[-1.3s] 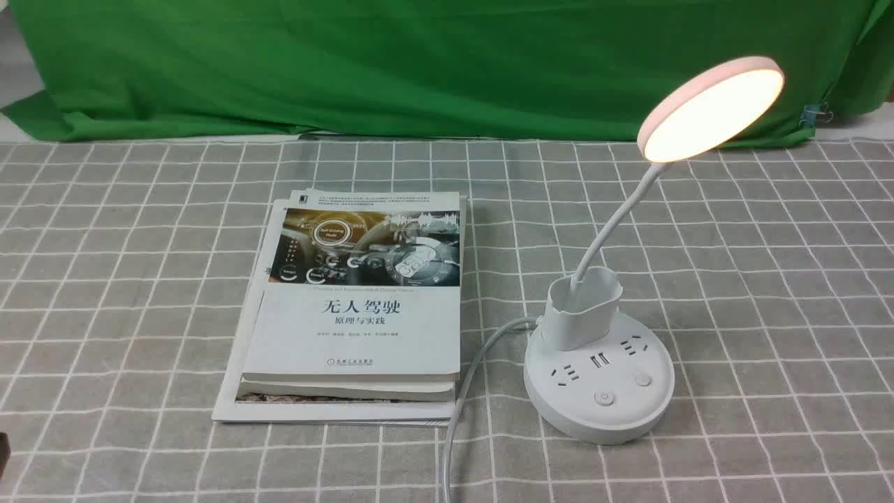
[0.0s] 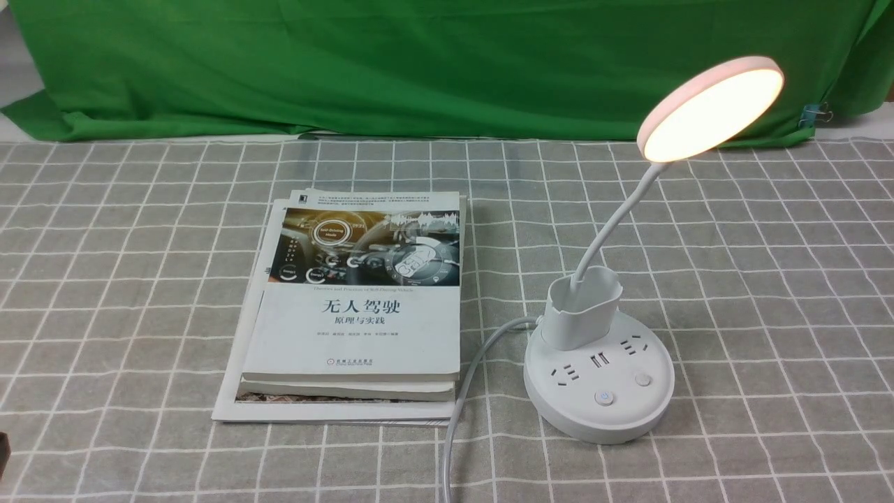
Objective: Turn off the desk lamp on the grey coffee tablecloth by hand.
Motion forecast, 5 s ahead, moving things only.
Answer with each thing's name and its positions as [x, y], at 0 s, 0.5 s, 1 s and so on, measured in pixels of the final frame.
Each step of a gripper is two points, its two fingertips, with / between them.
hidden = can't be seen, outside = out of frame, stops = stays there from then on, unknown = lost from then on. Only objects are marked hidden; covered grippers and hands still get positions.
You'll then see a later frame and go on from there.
robot's right gripper: outside outside outside [865, 373]/[872, 374] [702, 386]/[705, 385] [642, 364]/[645, 363] [634, 376]/[638, 375] [636, 348]/[639, 346] [631, 361]/[634, 360] [637, 355]/[640, 354] [644, 362]/[648, 361]

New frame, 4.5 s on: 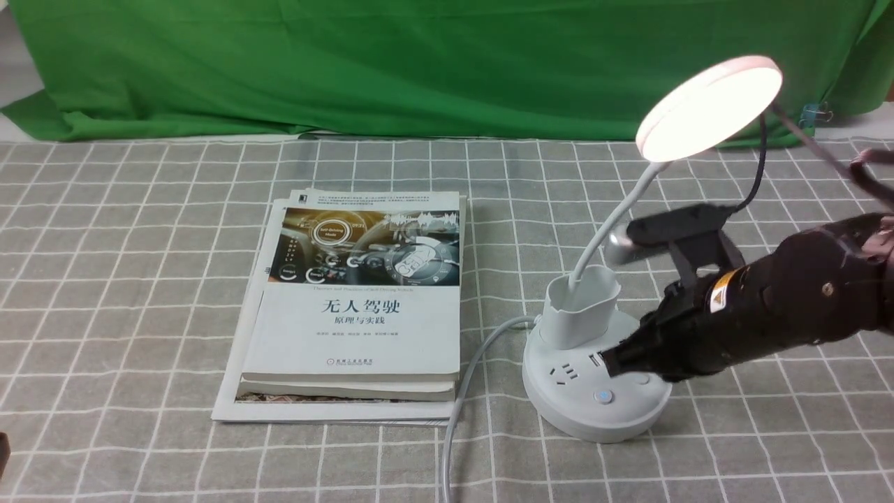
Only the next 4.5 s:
robot's right gripper: [637, 355]/[640, 354] [644, 362]/[648, 361] [799, 317]/[803, 316] outside outside outside outside stops

